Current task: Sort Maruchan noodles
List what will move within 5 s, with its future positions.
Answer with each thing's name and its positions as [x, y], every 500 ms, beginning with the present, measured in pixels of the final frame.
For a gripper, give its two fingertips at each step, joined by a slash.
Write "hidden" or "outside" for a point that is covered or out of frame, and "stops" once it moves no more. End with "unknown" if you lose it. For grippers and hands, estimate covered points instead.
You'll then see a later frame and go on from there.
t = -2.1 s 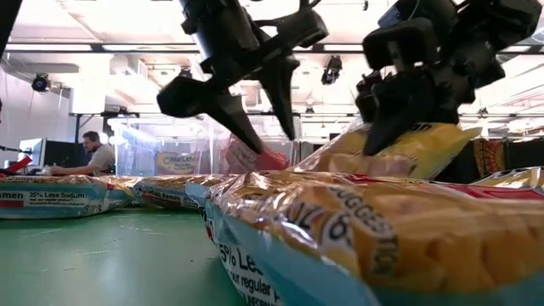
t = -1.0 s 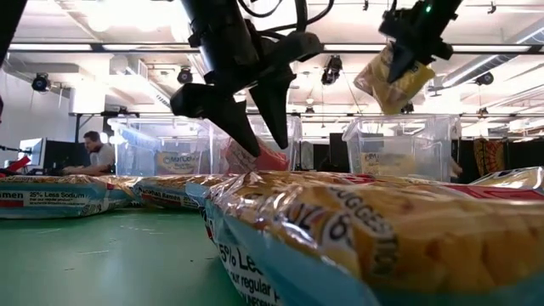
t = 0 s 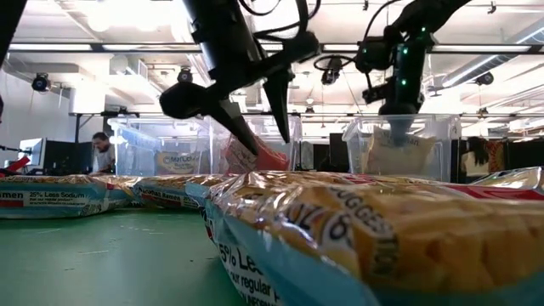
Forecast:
yellow Maruchan ramen packet: [398, 153] [398, 166] stops
blue-edged beef ramen packet: [46, 196] [46, 196] [46, 197] [51, 196] [74, 189] [93, 186] [88, 196] [88, 196] [117, 197] [165, 199] [201, 200]
robot's left gripper: [261, 151]/[284, 141] [201, 118]/[223, 112] [60, 110]/[85, 114] [24, 190]/[53, 194] [81, 206]/[110, 203] [77, 244]/[105, 247] [57, 227]/[92, 227] [90, 154]/[137, 139] [90, 168]/[126, 164] [132, 195]/[169, 186] [215, 191]/[250, 177]
robot's right gripper: [398, 139]/[401, 134] [369, 78]/[376, 78] [364, 34]/[366, 46] [351, 19]/[352, 38] [344, 29]/[347, 48] [293, 76]/[298, 97] [225, 78]/[229, 105] [214, 81]/[216, 110] [235, 76]/[234, 109] [288, 45]/[282, 80] [310, 27]/[302, 59]

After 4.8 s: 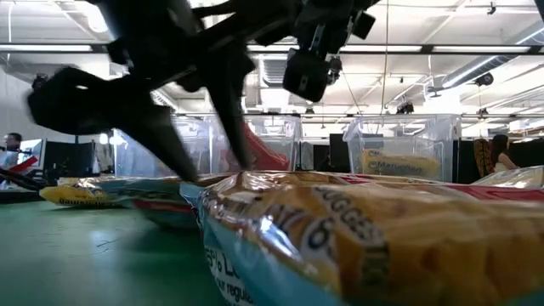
blue-edged beef ramen packet: [194, 200] [212, 200] [218, 200] [250, 156] [263, 169] [274, 179] [275, 180] [280, 181] [268, 167] [257, 164] [257, 166]
robot's left gripper: [195, 208]/[233, 194] [220, 147]/[262, 126] [190, 201]/[234, 183] [171, 234]/[211, 223] [191, 218]/[227, 206] [247, 169]/[277, 152] [247, 184]/[274, 169] [223, 206]/[253, 193] [211, 215]/[243, 203] [204, 221]/[237, 210] [205, 221]/[237, 210]
robot's right gripper: [303, 29]/[295, 63] [310, 50]/[305, 79] [324, 82]/[320, 108] [330, 106]/[326, 131] [318, 101]/[316, 130] [331, 150]/[330, 171] [323, 147]/[324, 170] [321, 132]/[320, 157] [301, 102]/[300, 131] [288, 97]/[288, 124] [290, 109]/[291, 136]

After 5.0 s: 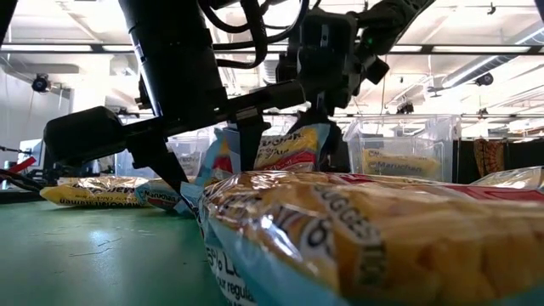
blue-edged beef ramen packet: [257, 166] [255, 167] [254, 167] [253, 167] [254, 166] [256, 164] [239, 120] [217, 65] [201, 50] [186, 74] [180, 111]
robot's left gripper: [205, 221]/[237, 210] [205, 222]/[237, 211] [203, 223]/[236, 212] [203, 223]/[235, 212] [209, 220]/[240, 208] [215, 215]/[246, 204] [201, 168]/[235, 152] [183, 165]/[218, 150] [153, 148]/[185, 139] [135, 131]/[166, 125] [138, 132]/[169, 125]
robot's right gripper: [290, 109]/[291, 136] [283, 107]/[285, 142] [278, 122]/[282, 151] [291, 141]/[293, 176] [286, 152]/[287, 173] [284, 156]/[285, 166] [283, 137]/[283, 146] [238, 46]/[238, 54] [213, 30]/[216, 34] [198, 68]/[201, 71] [196, 100]/[200, 101]

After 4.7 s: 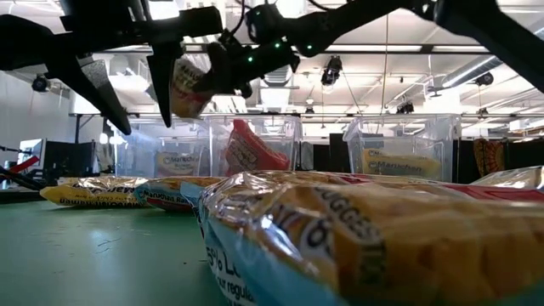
blue-edged beef ramen packet: [180, 87] [179, 127] [178, 167] [178, 167] [178, 167] [178, 167] [178, 167] [178, 167] hidden hidden hidden
blue-edged beef ramen packet: [388, 245] [388, 245] [388, 245] [388, 245] [388, 245] [388, 245] [388, 245] [388, 245] [405, 234] [435, 216] [433, 206]
robot's left gripper: [135, 131]/[166, 125] [140, 132]/[170, 125] [147, 133]/[178, 125] [166, 137]/[196, 130] [223, 142]/[249, 134] [348, 105]/[393, 63] [240, 151]/[308, 104] [202, 178]/[268, 139] [273, 280]/[363, 215] [354, 274]/[397, 238] [338, 253]/[370, 231]
robot's right gripper: [198, 84]/[201, 86] [200, 101]/[204, 103] [208, 101]/[215, 104] [261, 51]/[263, 56] [342, 58]/[340, 64] [389, 76]/[387, 86] [416, 17]/[410, 37] outside/[473, 10] outside outside [510, 125]/[495, 148]

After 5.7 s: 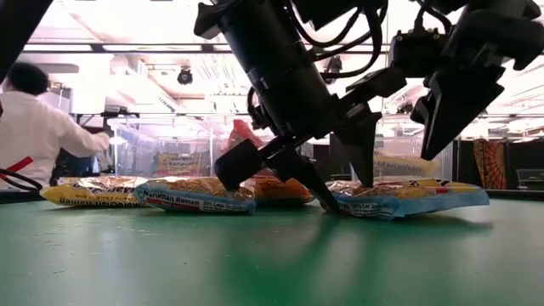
blue-edged beef ramen packet: [403, 199] [384, 198] [380, 198] [375, 196] [372, 194] [369, 193] stops
robot's left gripper: [332, 218]/[357, 202] [332, 197]/[359, 181] [337, 202]/[364, 188] [309, 213]/[337, 203] [299, 216]/[327, 208] [288, 226]/[317, 219] [286, 229]/[315, 222] [285, 230]/[314, 223] [289, 229]/[317, 222] stops
robot's right gripper: [432, 152]/[428, 157] [418, 164]/[415, 166] [407, 166]/[407, 169] [395, 161]/[395, 163] [409, 168]/[413, 179] [382, 152]/[388, 171] [384, 159]/[393, 179] [374, 162]/[384, 185] [368, 160]/[379, 185] [376, 170]/[388, 193] [364, 176]/[376, 202]

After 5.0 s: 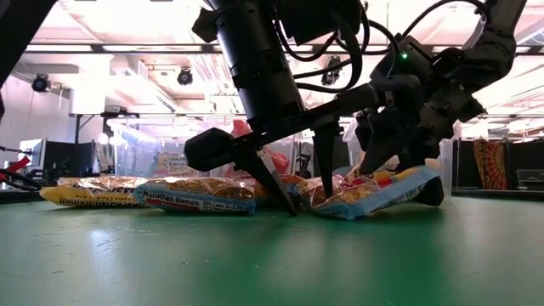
blue-edged beef ramen packet: [367, 192] [366, 189] [366, 186] [363, 182] [359, 178] [356, 177] [350, 178] [349, 177] [350, 173] [338, 170] [321, 169]
robot's left gripper: [289, 228]/[317, 221] [290, 228]/[318, 220] [296, 217]/[323, 209] [295, 207]/[322, 198] [302, 176]/[328, 168] [272, 170]/[298, 166] [286, 157]/[311, 152] [309, 129]/[330, 122] [316, 97]/[331, 83] [300, 97]/[308, 86] [298, 108]/[306, 94]
robot's right gripper: [364, 176]/[376, 202] [364, 179]/[373, 200] [366, 179]/[372, 195] [366, 179]/[371, 194] [361, 176]/[365, 190] [368, 156]/[371, 170] [364, 173]/[367, 183] [363, 172]/[364, 181] [383, 173]/[380, 183] [345, 158]/[342, 165] [335, 156]/[335, 162]

